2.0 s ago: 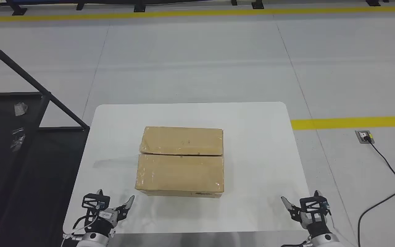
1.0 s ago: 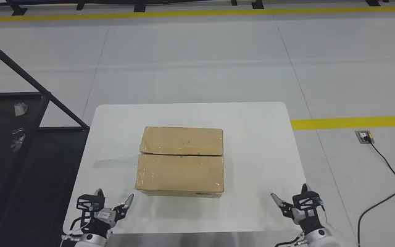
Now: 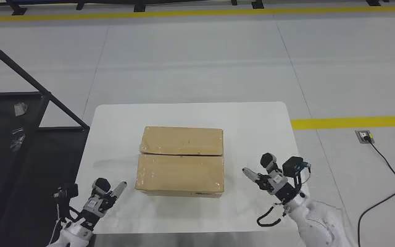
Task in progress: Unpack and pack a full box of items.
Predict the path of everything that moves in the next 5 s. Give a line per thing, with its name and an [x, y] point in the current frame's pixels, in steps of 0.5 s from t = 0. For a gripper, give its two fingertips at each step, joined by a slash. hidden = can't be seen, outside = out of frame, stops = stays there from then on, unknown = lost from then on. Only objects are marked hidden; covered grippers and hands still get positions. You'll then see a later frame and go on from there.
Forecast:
robot's left gripper: [103, 181]/[126, 185] [108, 177]/[120, 178] [110, 176]/[123, 177] [109, 177]/[116, 177] [111, 177]/[119, 177] [122, 186]/[133, 196] [124, 194]/[146, 209] [126, 195]/[147, 209] [126, 194]/[148, 208] [125, 195]/[147, 209] [126, 198]/[147, 212]
robot's right gripper: [242, 172]/[264, 156] [228, 173]/[231, 157] [232, 173]/[229, 156] [231, 159]/[225, 154] [229, 167]/[215, 162] [213, 225]/[206, 205] [225, 193]/[205, 177] [225, 178]/[203, 173] [209, 148]/[203, 169] [212, 128]/[205, 143] [203, 99]/[212, 111]

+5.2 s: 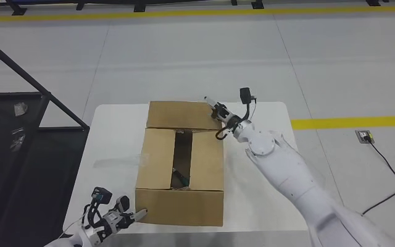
robot's left gripper: [126, 199]/[147, 213] [124, 196]/[144, 210] [111, 185]/[133, 183] [120, 183]/[144, 182] [111, 187]/[132, 188] [126, 187]/[151, 198] [112, 178]/[138, 181] [92, 186]/[116, 181] [92, 185]/[116, 180] [85, 178]/[112, 185] [145, 174]/[165, 190]
robot's right gripper: [205, 98]/[215, 111] [205, 99]/[208, 113] [180, 127]/[183, 141] [168, 142]/[178, 158] [163, 140]/[174, 158] [152, 138]/[158, 151] [135, 150]/[143, 154] [143, 166]/[147, 159] [142, 174]/[145, 163] [154, 192]/[158, 166] [217, 196]/[217, 165]

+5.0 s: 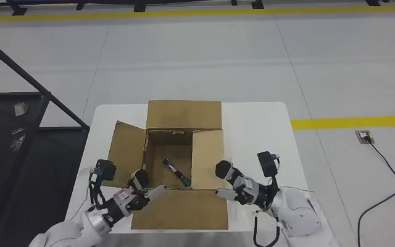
robot's left gripper: [145, 174]/[165, 190] [160, 173]/[180, 186] [184, 169]/[194, 165] [197, 168]/[208, 161] [204, 159]/[213, 155] [229, 158]/[248, 155] [233, 162]/[256, 157] [226, 154]/[243, 150] [135, 151]/[129, 149] [89, 182]/[67, 186] [91, 183]/[71, 187]
robot's right gripper: [217, 196]/[217, 165] [224, 196]/[225, 166] [239, 195]/[237, 168] [247, 200]/[243, 172] [261, 194]/[255, 167] [312, 211]/[298, 180] [313, 212]/[299, 180] [283, 200]/[295, 166] [192, 184]/[226, 144] [174, 167]/[199, 139] [182, 180]/[207, 158]

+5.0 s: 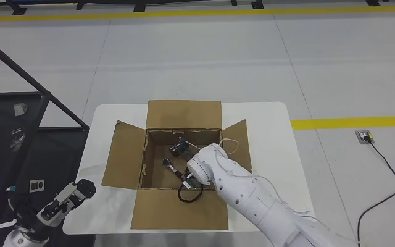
robot's left gripper: [91, 183]/[71, 187] [91, 183]/[71, 187] [91, 183]/[71, 187] [91, 183]/[71, 187] [91, 183]/[71, 187] [91, 183]/[71, 187] [91, 183]/[71, 187] [91, 183]/[71, 187] [90, 185]/[71, 186] [91, 189]/[77, 187] [95, 189]/[83, 187]
robot's right gripper: [182, 180]/[207, 158] [190, 175]/[207, 164] [181, 165]/[186, 161] [238, 136]/[246, 132] [275, 147]/[283, 147] [268, 162]/[274, 161] [265, 167]/[273, 166] [257, 140]/[296, 137] [164, 150]/[198, 118] [165, 176]/[189, 152] [164, 183]/[189, 160]

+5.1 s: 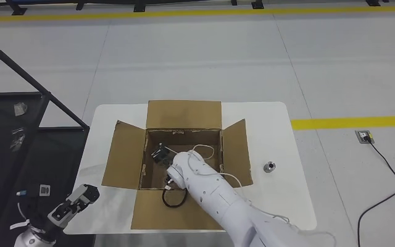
robot's left gripper: [95, 189]/[82, 187] [91, 190]/[78, 188] [95, 188]/[83, 187] [95, 187]/[83, 187] [94, 188]/[83, 188] [95, 189]/[85, 188] [96, 189]/[86, 188] [99, 190]/[90, 189] stops
robot's right gripper: [164, 183]/[188, 161] [161, 177]/[176, 162] [154, 179]/[179, 156] [162, 182]/[188, 163] [174, 174]/[188, 166] [181, 165]/[195, 158] [179, 168]/[191, 162] [181, 169]/[191, 162] [179, 162]/[181, 160] [172, 161]/[174, 159] [191, 166]/[193, 164]

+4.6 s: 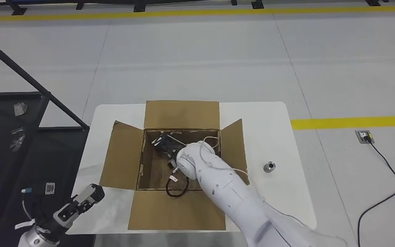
green-handled ratchet wrench: hidden hidden hidden [199, 169] [199, 169] [199, 169] [194, 168] [186, 166] [183, 158] [220, 143] [270, 136]
robot's left gripper: [100, 188]/[91, 188] [99, 189]/[91, 189] [99, 189]/[91, 190] [98, 189]/[89, 189] [99, 189]/[90, 190] [98, 190]/[89, 191] [97, 191]/[88, 192] [98, 190]/[89, 191] [101, 189]/[92, 190] [103, 188]/[94, 190] [107, 184]/[99, 184]
robot's right gripper: [171, 160]/[173, 158] [193, 168]/[195, 166] [196, 172]/[202, 167] [191, 168]/[199, 162] [186, 166]/[198, 158] [188, 166]/[197, 160] [193, 164]/[194, 164] [171, 160]/[172, 159] [166, 159]/[166, 158] [207, 134]/[208, 133] [268, 146]/[269, 146]

